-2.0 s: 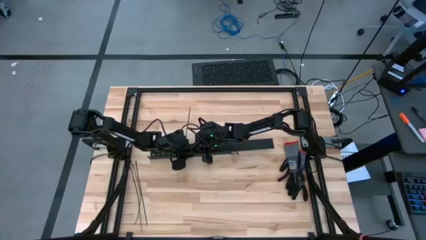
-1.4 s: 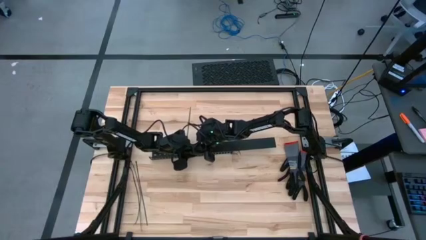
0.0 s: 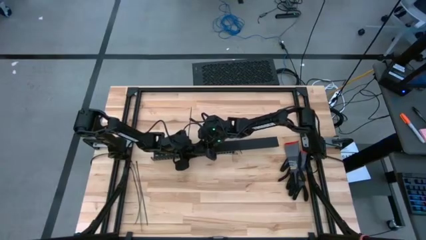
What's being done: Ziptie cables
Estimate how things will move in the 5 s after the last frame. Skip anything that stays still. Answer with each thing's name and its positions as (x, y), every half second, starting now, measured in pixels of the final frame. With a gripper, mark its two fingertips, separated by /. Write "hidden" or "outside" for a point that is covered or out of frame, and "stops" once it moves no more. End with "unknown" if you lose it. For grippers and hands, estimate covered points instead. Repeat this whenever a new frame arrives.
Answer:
robot's left gripper: (195, 148)/(196, 158) (196, 147)/(197, 157) (188, 145)/(189, 156) (189, 148)/(189, 159) (191, 147)/(192, 157) (191, 148)/(192, 156) (192, 148)/(192, 156) (191, 149)/(192, 157) (191, 147)/(192, 155) (192, 146)/(192, 160) (184, 145)/(185, 159)

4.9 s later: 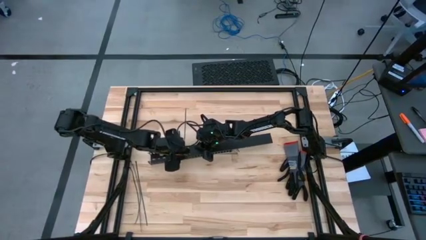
robot's right gripper: (198, 149)/(198, 149) (198, 149)/(198, 149) (198, 149)/(198, 149) (195, 149)/(195, 149) (193, 149)/(193, 149) (191, 147)/(191, 146) (195, 143)/(195, 141) (196, 148)/(196, 148) (196, 149)/(196, 149) (194, 149)/(194, 149) (188, 151)/(188, 151)

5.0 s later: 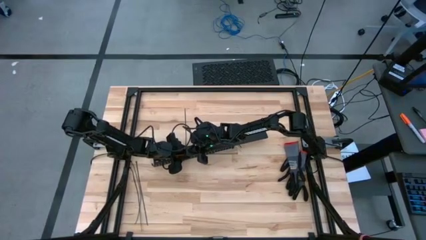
robot's left gripper: (188, 149)/(190, 158) (191, 148)/(192, 160) (181, 151)/(182, 162) (181, 152)/(183, 161) stops

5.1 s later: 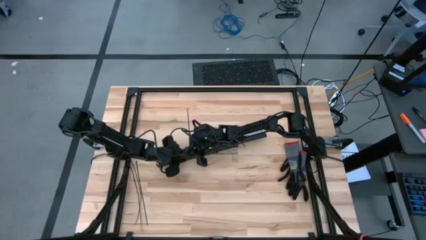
robot's left gripper: (183, 152)/(186, 161) (183, 152)/(186, 161) (183, 152)/(186, 161) (184, 152)/(186, 161) (185, 151)/(185, 161) (185, 152)/(186, 162) (188, 151)/(190, 162) (180, 148)/(182, 163) (172, 151)/(176, 166) (178, 155)/(179, 165) (177, 156)/(179, 166)

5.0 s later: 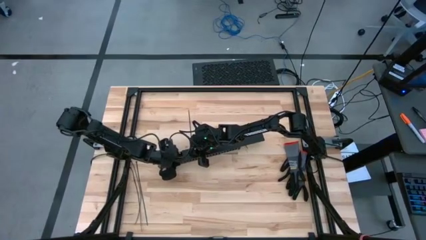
robot's left gripper: (177, 156)/(179, 166) (179, 156)/(180, 165) (179, 156)/(181, 165) (181, 156)/(182, 167) (182, 153)/(184, 163) (182, 154)/(184, 163) (183, 154)/(185, 164) (185, 154)/(187, 165) (187, 151)/(188, 163) (167, 147)/(169, 158) (166, 147)/(169, 158)
robot's right gripper: (190, 153)/(190, 153) (187, 155)/(187, 155) (189, 153)/(189, 152) (194, 155)/(194, 153) (195, 155)/(194, 153) (194, 158)/(194, 156) (191, 159)/(191, 159) (188, 160)/(188, 160) (186, 159)/(186, 158) (183, 160)/(182, 157) (185, 164)/(184, 161)

